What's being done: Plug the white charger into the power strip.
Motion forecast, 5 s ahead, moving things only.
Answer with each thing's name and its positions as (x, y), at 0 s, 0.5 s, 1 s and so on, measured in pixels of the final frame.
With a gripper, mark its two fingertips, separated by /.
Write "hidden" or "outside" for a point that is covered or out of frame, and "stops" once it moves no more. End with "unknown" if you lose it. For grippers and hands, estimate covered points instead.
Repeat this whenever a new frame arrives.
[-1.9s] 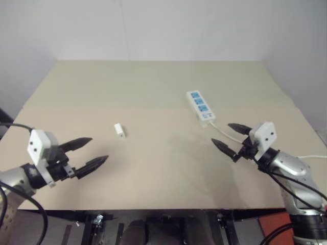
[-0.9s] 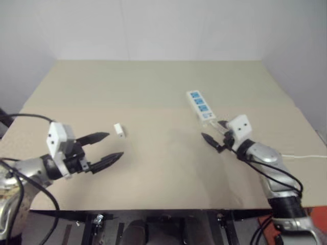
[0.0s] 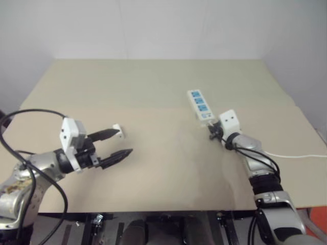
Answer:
white power strip with blue sockets: (201, 106) (192, 119) (186, 130) (185, 132) (184, 132) (184, 131) (180, 132) (177, 133) (170, 135) (167, 137) (167, 138)
left gripper: (120, 131)/(133, 149) (121, 132)/(133, 150) (121, 132)/(134, 150) (122, 131)/(135, 150) (123, 130)/(135, 150) (124, 131)/(135, 151) (124, 132)/(135, 152) (123, 131)/(133, 152) (110, 107)/(109, 131) (110, 105)/(98, 125) (117, 115)/(101, 129)
right gripper: (208, 126)/(212, 124) (203, 141)/(206, 138) (197, 156)/(205, 146) (196, 150)/(209, 138) (188, 140)/(204, 131) (181, 140)/(198, 133) (177, 142)/(194, 134) (176, 144)/(192, 135) (173, 147)/(187, 136) (171, 149)/(184, 137) (171, 150)/(185, 138)

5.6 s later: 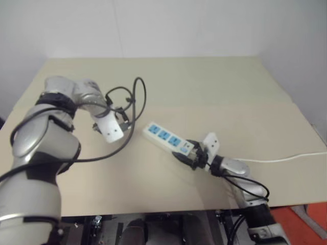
white power strip with blue sockets: (168, 140) (170, 141) (172, 141) (173, 141) (171, 141) (168, 145) (160, 156) (160, 155) (158, 161) stops
white charger: hidden hidden hidden hidden (131, 116) (131, 114) (132, 121) (130, 125) (134, 128) (149, 138) (161, 151)
left gripper: (124, 127)/(105, 133) (124, 128)/(109, 133) (122, 129)/(112, 133) (124, 127)/(117, 131) (134, 115)/(132, 122) (137, 109)/(138, 119) (138, 113)/(140, 123) (137, 117)/(139, 127) (140, 119)/(143, 130) (155, 129)/(157, 140) (166, 143)/(167, 154)
right gripper: (172, 152)/(185, 140) (174, 153)/(187, 141) (175, 153)/(189, 141) (176, 153)/(190, 142) (174, 153)/(188, 142) (174, 158)/(185, 144) (171, 167)/(176, 148) (172, 166)/(176, 147) (170, 171)/(173, 151) stops

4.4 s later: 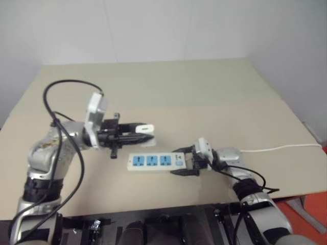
white charger: (146, 135) (160, 150) (162, 153) (163, 156) (165, 157) (166, 158) (164, 160) (163, 161) (163, 161) (163, 162) (166, 160)
left gripper: (152, 126)/(154, 137) (166, 143)/(167, 154) (167, 145)/(168, 156) (168, 149)/(170, 159) (170, 151)/(171, 160) (170, 151)/(172, 161) (168, 153)/(170, 163) (164, 151)/(166, 163) (158, 141)/(159, 158) (151, 131)/(152, 154) (131, 133)/(134, 157)
right gripper: (170, 172)/(172, 152) (169, 171)/(171, 151) (169, 171)/(171, 151) (169, 171)/(171, 151) (169, 172)/(171, 151) (169, 172)/(171, 152) (168, 173)/(170, 152) (167, 173)/(169, 153) (167, 175)/(168, 153) (167, 176)/(168, 154) (185, 171)/(188, 149)

